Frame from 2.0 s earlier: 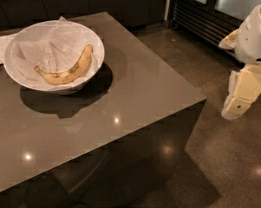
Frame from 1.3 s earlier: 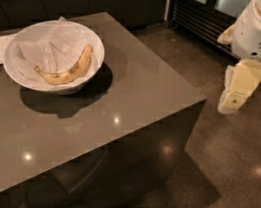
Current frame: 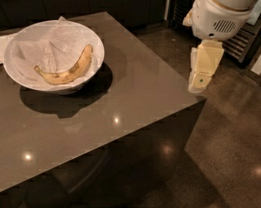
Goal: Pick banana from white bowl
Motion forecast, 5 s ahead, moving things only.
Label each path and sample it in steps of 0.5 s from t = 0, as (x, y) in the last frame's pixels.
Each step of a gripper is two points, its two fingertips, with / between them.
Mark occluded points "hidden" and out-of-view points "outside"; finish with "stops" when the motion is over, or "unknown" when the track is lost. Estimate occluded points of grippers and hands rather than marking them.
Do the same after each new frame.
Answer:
robot gripper: (195, 91)/(185, 23) (176, 77)/(163, 9) (169, 71)/(154, 3) (162, 67)/(147, 1) (146, 61)/(128, 0) (134, 56)/(114, 0) (133, 55)/(113, 0) (122, 54)/(101, 5) (107, 51)/(91, 17) (98, 53)/(79, 21) (87, 55)/(66, 27)

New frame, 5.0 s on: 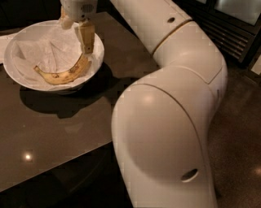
robot gripper: (87, 55)/(66, 27) (83, 58)/(62, 32) (81, 62)/(60, 37) (80, 65)/(63, 45) (80, 69)/(66, 54) (80, 73)/(67, 58) (81, 76)/(68, 62) (82, 76)/(69, 66) (82, 76)/(71, 67) (82, 76)/(72, 67) (83, 76)/(74, 67)

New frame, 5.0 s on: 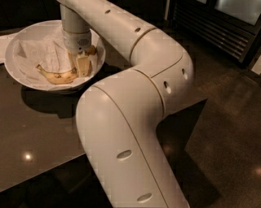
yellow banana: (72, 72) (72, 67) (71, 61) (69, 55) (71, 52) (75, 48) (77, 44) (87, 48) (94, 50) (99, 51) (104, 53)
robot gripper: (83, 76)/(74, 67) (83, 73)/(75, 63) (81, 67)/(73, 57) (79, 62)/(71, 52) (81, 60)/(73, 49) (85, 57)/(77, 46) (88, 53)/(80, 41) (96, 58)/(89, 45) (101, 61)/(96, 48) (106, 63)/(100, 49) (110, 65)/(105, 51)

